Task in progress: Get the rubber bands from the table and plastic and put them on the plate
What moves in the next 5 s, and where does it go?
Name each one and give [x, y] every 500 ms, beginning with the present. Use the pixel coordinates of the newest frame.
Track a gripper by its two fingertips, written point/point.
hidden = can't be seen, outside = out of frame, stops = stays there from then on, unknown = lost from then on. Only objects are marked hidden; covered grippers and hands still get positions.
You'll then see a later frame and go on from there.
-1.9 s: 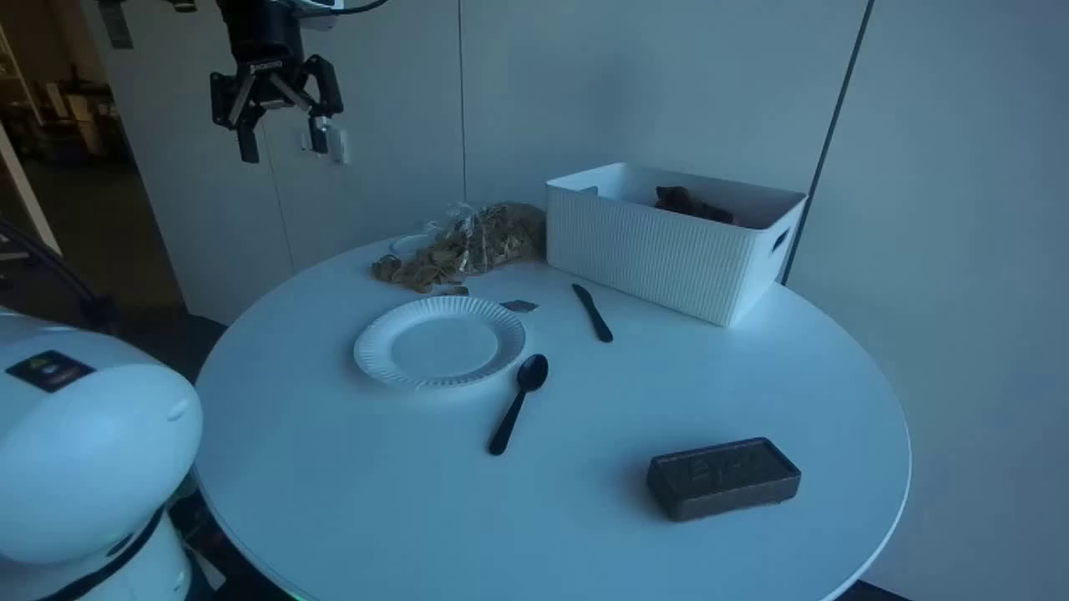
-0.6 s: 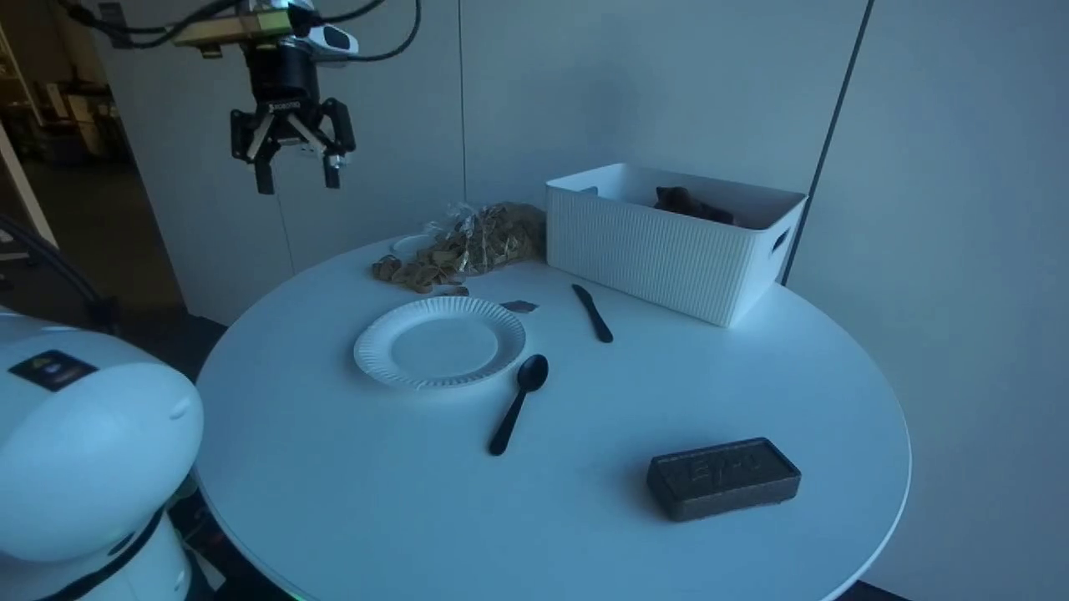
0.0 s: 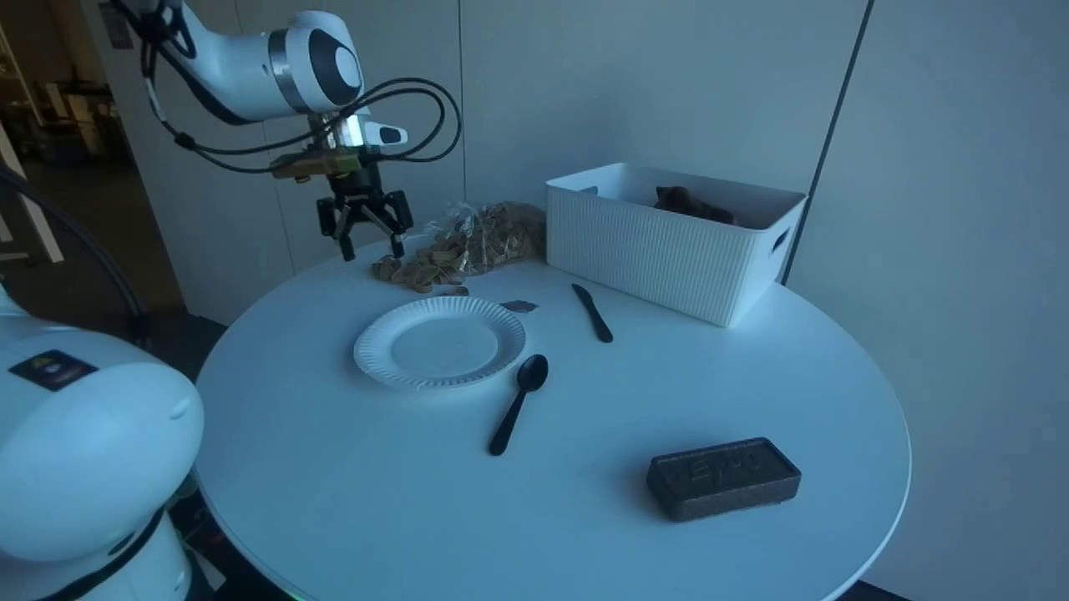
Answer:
clump of tan rubber bands: [411, 272] [411, 272] [414, 272] [418, 270] [417, 265] [413, 261] [400, 281] [387, 301] [390, 317] [417, 319] [459, 341]
tan rubber band: [389, 269] [392, 272] [401, 274] [406, 275] [408, 273] [406, 272] [373, 286] [341, 300] [326, 307] stops
gripper: [399, 256]/[352, 260] [435, 266]/[397, 273] [435, 273]/[411, 274] [429, 270]/[426, 270] [429, 266]/[428, 266] [419, 236]/[417, 236] [362, 199]/[361, 199] [364, 280]/[363, 279] [398, 319]/[397, 318] [435, 318]/[434, 318] [475, 347]/[470, 343]

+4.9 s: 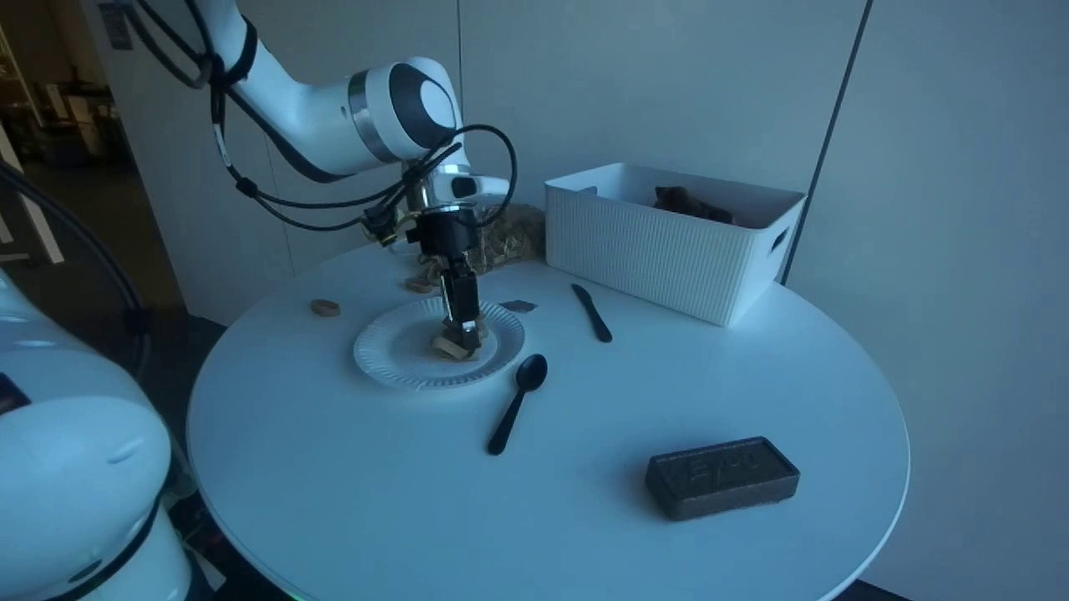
gripper: [473, 347]/[469, 344] [473, 304]/[460, 301] [442, 225]/[429, 236] [412, 262]/[390, 259] [352, 339]/[327, 327] [396, 315]/[381, 311] [437, 307]/[436, 307] [466, 292]/[447, 288] [460, 261]/[423, 260] [443, 277]/[405, 275] [431, 276]/[393, 271]

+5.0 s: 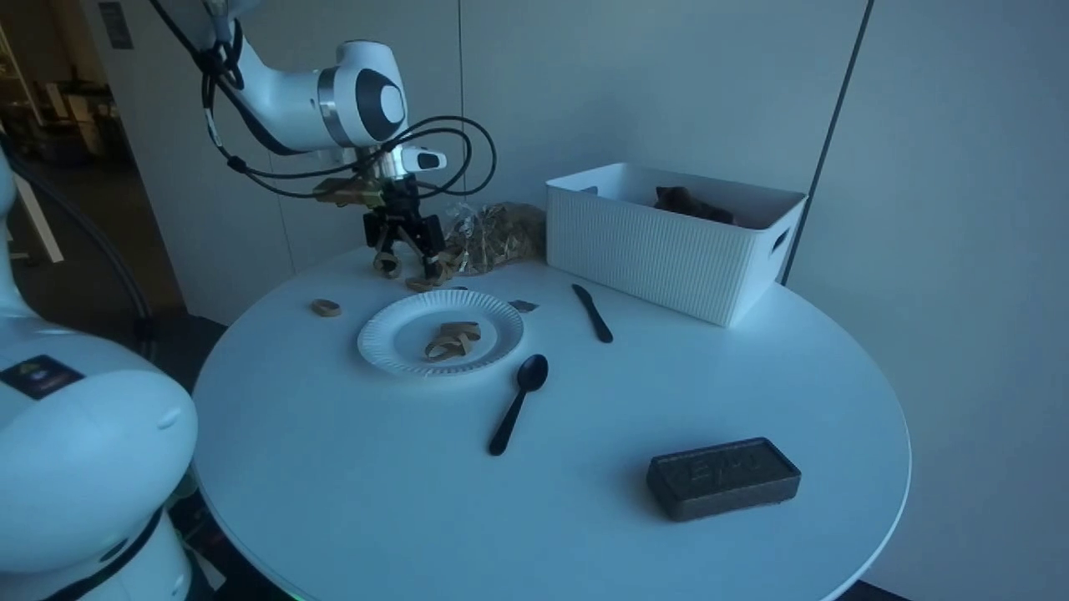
clump of tan rubber bands: [431, 269] [426, 272] [423, 273] [419, 274] [415, 279] [411, 283] [411, 296] [414, 335] stops
gripper: [431, 276]/[393, 271] [442, 281]/[410, 279] [431, 281]/[421, 280] [425, 277]/[423, 276] [413, 238]/[411, 238] [402, 240]/[400, 240] [419, 300]/[418, 300] [432, 327]/[422, 326] [450, 287]/[432, 286] [448, 259]/[432, 257] [417, 249]/[387, 245]

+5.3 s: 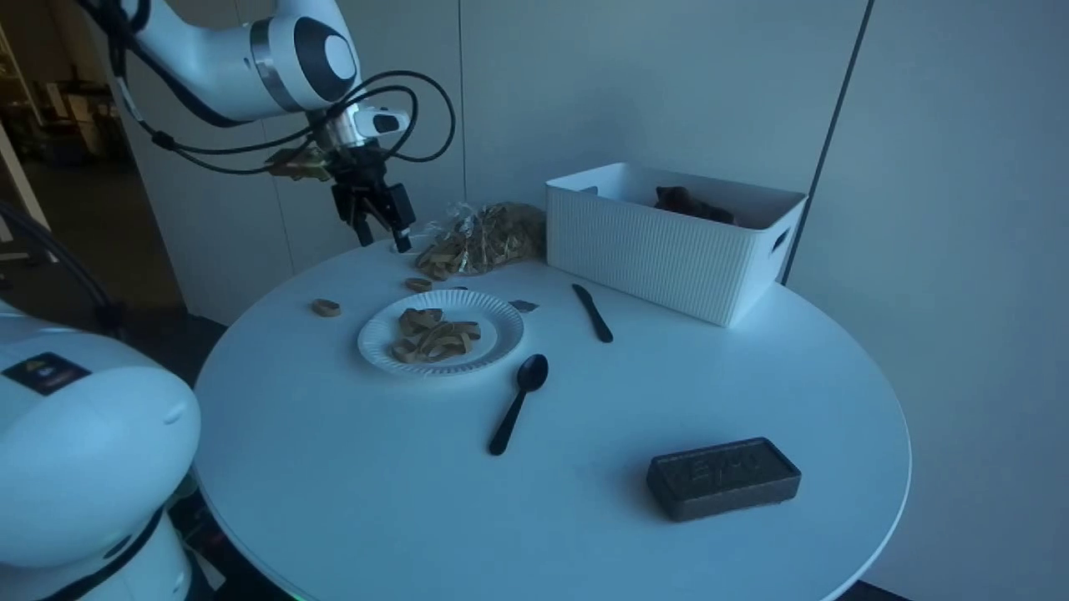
gripper: [405, 250]/[369, 245] [400, 255]/[363, 249] [422, 251]/[389, 243] [453, 250]/[431, 231] [451, 258]/[437, 235] [453, 251]/[444, 228] [447, 254]/[439, 232] [448, 257]/[445, 237] [450, 262]/[447, 242] [465, 248]/[458, 229] [449, 263]/[450, 242]

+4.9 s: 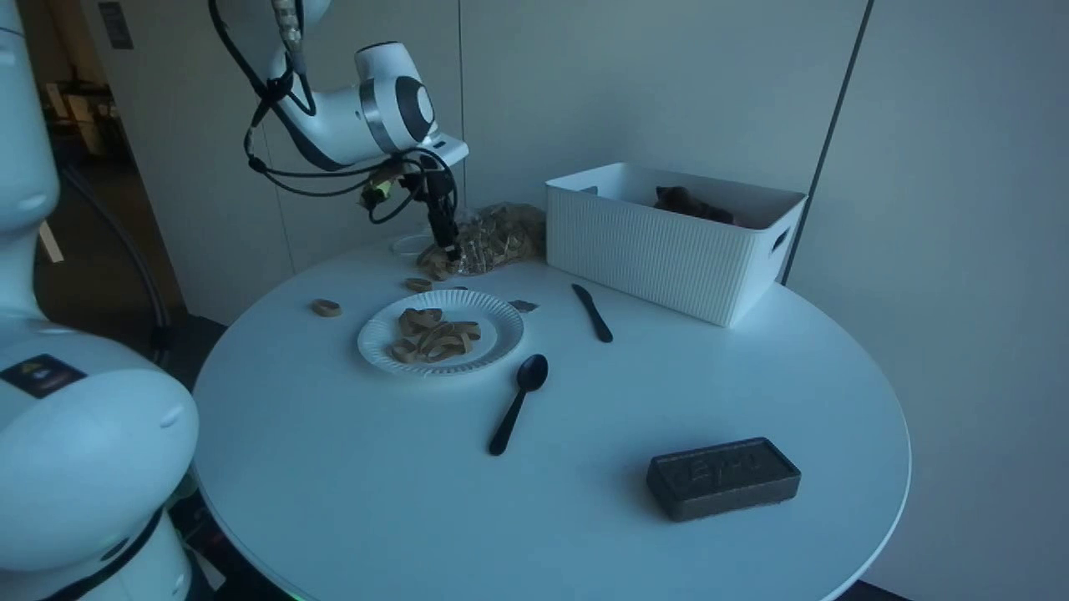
gripper: [455, 259]/[454, 238] [445, 257]/[447, 239] [451, 251]/[451, 244] [449, 254]/[450, 236] [457, 260]/[457, 243] [467, 271]/[465, 259] [467, 262]/[467, 260] [466, 248]/[465, 246] stops

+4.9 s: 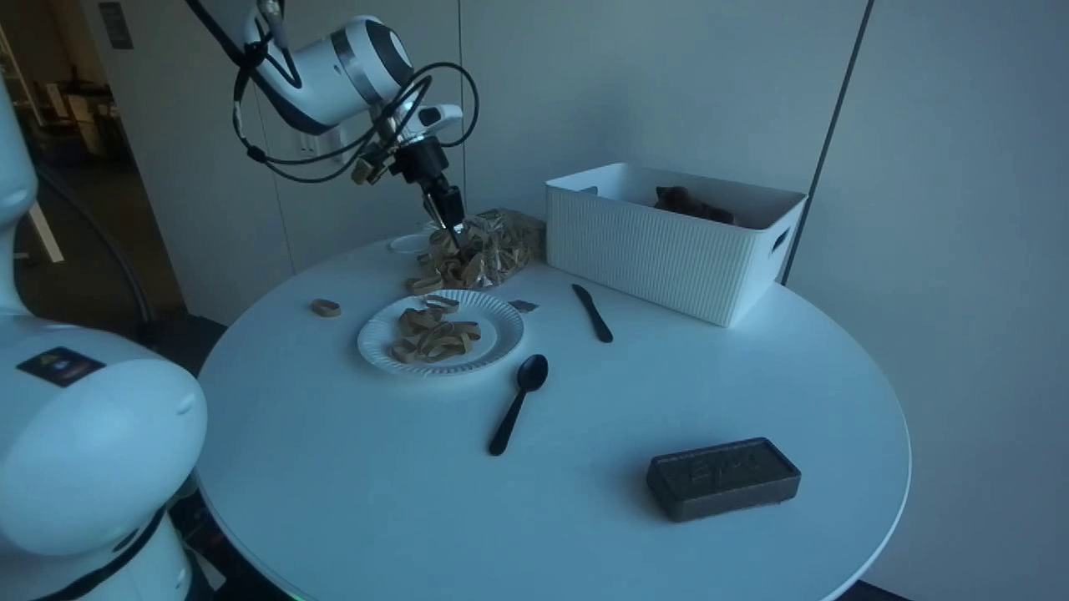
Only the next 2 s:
clump of tan rubber bands: [451, 240] [447, 235] [441, 247] [434, 285] [439, 308]
gripper: [465, 246]/[464, 246] [464, 239]/[463, 240] [456, 256]/[454, 257] [447, 296]/[440, 298] [451, 292]/[427, 297]

